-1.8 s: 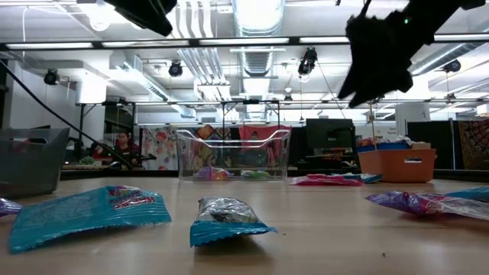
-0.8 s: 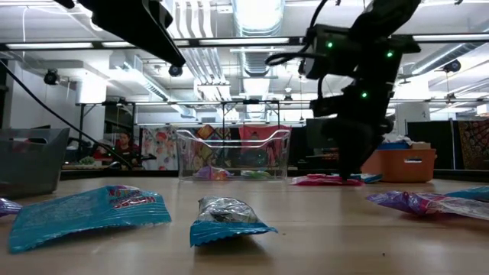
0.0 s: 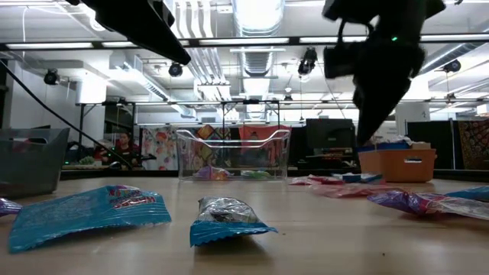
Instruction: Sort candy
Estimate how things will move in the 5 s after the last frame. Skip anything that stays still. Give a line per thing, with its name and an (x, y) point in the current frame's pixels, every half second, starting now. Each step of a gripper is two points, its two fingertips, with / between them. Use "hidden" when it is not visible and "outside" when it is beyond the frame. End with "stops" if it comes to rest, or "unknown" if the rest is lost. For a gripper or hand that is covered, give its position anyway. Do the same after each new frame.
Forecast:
red candy packet: (353, 190) (353, 190) (350, 191) (345, 186) (336, 121) (316, 90) (296, 58) (243, 44) (141, 53) (39, 63) hidden
robot's left gripper: (187, 61)/(183, 58) (189, 58)/(186, 55) (193, 53)/(190, 49) (209, 32)/(206, 27) (222, 24)/(220, 17) (232, 15)/outside (275, 22)/(290, 7) (278, 22)/(282, 19) (252, 22)/(253, 22) (53, 61)/(53, 60) outside
robot's right gripper: (362, 140)/(360, 144) (376, 160)/(360, 160) (385, 217)/(369, 209) (373, 222)/(371, 221) (337, 122)/(337, 122) (316, 39)/(316, 39) (280, 37)/(280, 38) (279, 40)/(278, 41) (280, 40)/(279, 51) (271, 57)/(272, 68) (271, 58)/(271, 69)

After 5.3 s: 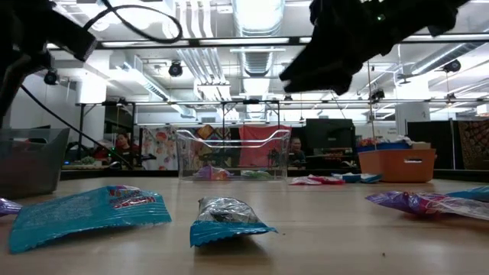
blue candy packet: (474, 195) (474, 195) (474, 195) (474, 195) (474, 195) (472, 192) (469, 181) (441, 154) (307, 86) (248, 92) (243, 114)
robot's left gripper: outside (125, 51)/(116, 44) (189, 18)/(177, 15) (200, 32)/(186, 31) (202, 41)/(187, 43) (192, 49)/(180, 47) (145, 62)/(131, 55) (83, 31)/(67, 15) outside (44, 39)/(23, 18) (73, 57)/(59, 44)
robot's right gripper: (281, 80)/(285, 90) (360, 117)/(367, 122) outside outside outside outside outside outside (316, 86)/(316, 86) (243, 83)/(243, 83) (242, 112)/(243, 112)

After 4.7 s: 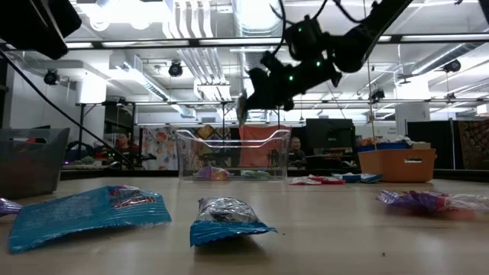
blue candy packet: (242, 109) (244, 118) (243, 137) (243, 156) (243, 172) stops
purple candy packet: (6, 207) (6, 207) (6, 207) (6, 207) (6, 207) (5, 204) (6, 201) (8, 200) (47, 142) (114, 88) (180, 101)
robot's left gripper: (57, 50)/(39, 35) (80, 60)/(67, 48) (76, 67)/(63, 54) (63, 85)/(22, 55) (84, 90)/(40, 62) (2, 139)/outside outside outside outside (160, 103)/(160, 103) (209, 108)/(209, 108)
robot's right gripper: (244, 104)/(244, 104) (245, 115)/(247, 115) (252, 105)/(259, 108) (290, 43)/(289, 55) (377, 5)/(366, 31) outside/(421, 13) outside/(416, 14) outside/(407, 16) outside/(405, 17) outside/(389, 21) (373, 8)/(366, 27)

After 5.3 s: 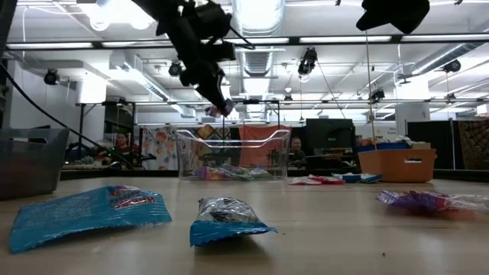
red candy packet: (325, 180) (325, 180) (325, 180) (325, 180) (325, 180) (325, 180) (325, 179) (327, 177) (337, 172) (359, 174) (361, 179)
purple candy packet: (220, 109) (226, 134) (223, 172) stops
robot's left gripper: (223, 109)/(223, 109) (227, 124)/(226, 125) (226, 114)/(228, 114) (244, 87)/(244, 83) (236, 71)/(238, 66) (237, 63)/(238, 57) (203, 54)/(206, 50) (205, 52)/(209, 48) (204, 48)/(208, 44) (194, 65)/(197, 61) (194, 65)/(198, 63)
robot's right gripper: (365, 11)/(360, 28) (358, 13)/(356, 29) (336, 32)/(340, 45) (332, 81)/(337, 85) (343, 112)/(349, 114) (327, 142)/(337, 142) (322, 172)/(335, 169) (327, 181)/(331, 180) (346, 159)/(346, 159) (380, 163)/(380, 164) (360, 157)/(371, 158)

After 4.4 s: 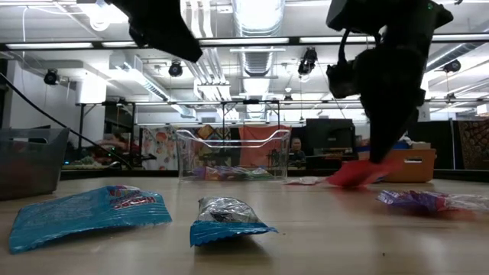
red candy packet: (359, 173) (360, 178) (362, 182) (363, 182) (316, 121) (279, 119) (277, 181) (273, 182) (265, 181) (269, 161) (280, 67)
robot's left gripper: (197, 60)/(200, 56) (194, 66)/(198, 63) (195, 66)/(199, 63) (217, 72)/(219, 66) (256, 63)/(258, 52) (235, 89)/(241, 80) (227, 85)/(233, 77) stops
robot's right gripper: (374, 161)/(374, 161) (367, 158)/(376, 159) (354, 188)/(369, 187) (358, 198)/(362, 197) (306, 120)/(306, 120) (261, 75)/(262, 75) (271, 93)/(271, 93) (271, 142)/(274, 142) (263, 193)/(274, 188) (267, 180)/(267, 179) (282, 58)/(282, 58)

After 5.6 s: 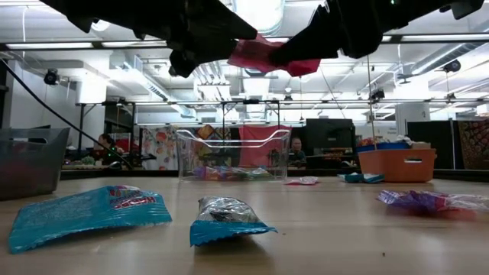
red candy packet: (274, 56) (258, 52) (153, 67) (5, 60) hidden hidden hidden hidden hidden hidden hidden
blue and white candy packet: (361, 178) (361, 178) (361, 178) (361, 178) (361, 178) (361, 178) (361, 178) (361, 178) (361, 178) (361, 178) (371, 182)
robot's left gripper: (251, 51)/(255, 38) (253, 47)/(254, 47) (137, 46)/(137, 46) outside outside (128, 28)/(114, 17) (158, 77)/(152, 76) (171, 83)/(166, 84) (168, 89)/(163, 91) (171, 87)/(166, 89) (173, 85)/(169, 87)
robot's right gripper: (272, 59)/(272, 59) (270, 54)/(270, 54) (274, 36)/(277, 41) (276, 44)/(280, 49) (277, 47)/(280, 52) (298, 99)/(308, 104) (356, 138)/(366, 139) (355, 139)/(351, 132) (357, 177)/(352, 167) (353, 181)/(353, 180) (380, 174)/(380, 174)

